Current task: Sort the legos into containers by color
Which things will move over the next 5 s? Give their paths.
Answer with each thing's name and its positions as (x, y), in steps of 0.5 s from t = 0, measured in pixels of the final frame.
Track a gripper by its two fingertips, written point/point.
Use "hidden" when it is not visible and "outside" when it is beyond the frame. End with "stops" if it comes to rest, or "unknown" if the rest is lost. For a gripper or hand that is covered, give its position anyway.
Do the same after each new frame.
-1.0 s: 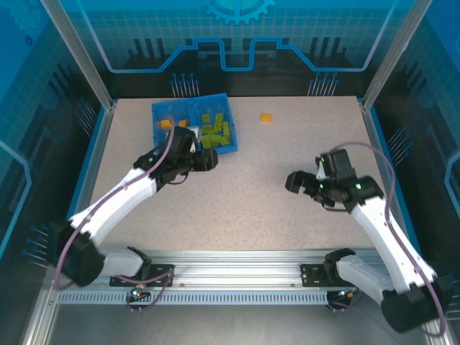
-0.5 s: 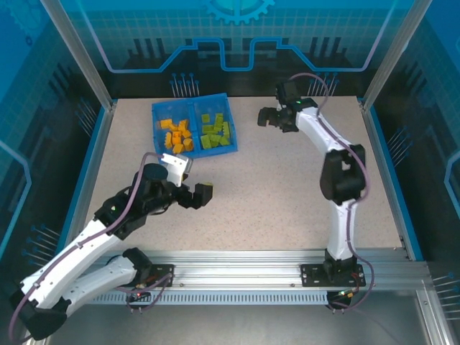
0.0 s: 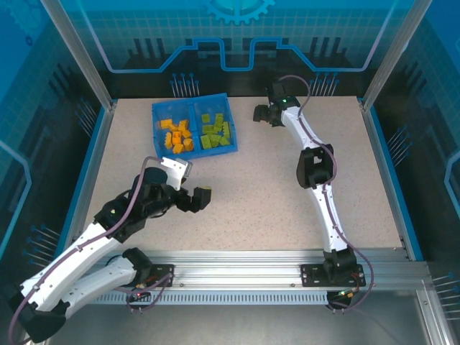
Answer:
orange lego brick: hidden hidden hidden (273, 152) hidden hidden hidden (176, 134) stops
robot's left gripper: (186, 178)/(209, 189) (187, 179)/(210, 190) (187, 178)/(210, 189) (186, 179)/(209, 190) (173, 177)/(198, 183) (136, 184)/(164, 179) (134, 187)/(162, 182) (127, 183)/(156, 177) (133, 180)/(161, 178) (150, 169)/(174, 169) (151, 163)/(175, 163)
robot's right gripper: (258, 118)/(276, 121) (259, 116)/(270, 120) (260, 119)/(268, 122) (265, 141)/(274, 143) (256, 156)/(266, 156) (197, 134)/(207, 133) (174, 129)/(189, 127) (188, 126)/(205, 123) (286, 164)/(314, 158) (300, 171)/(325, 169) (298, 163)/(322, 160)

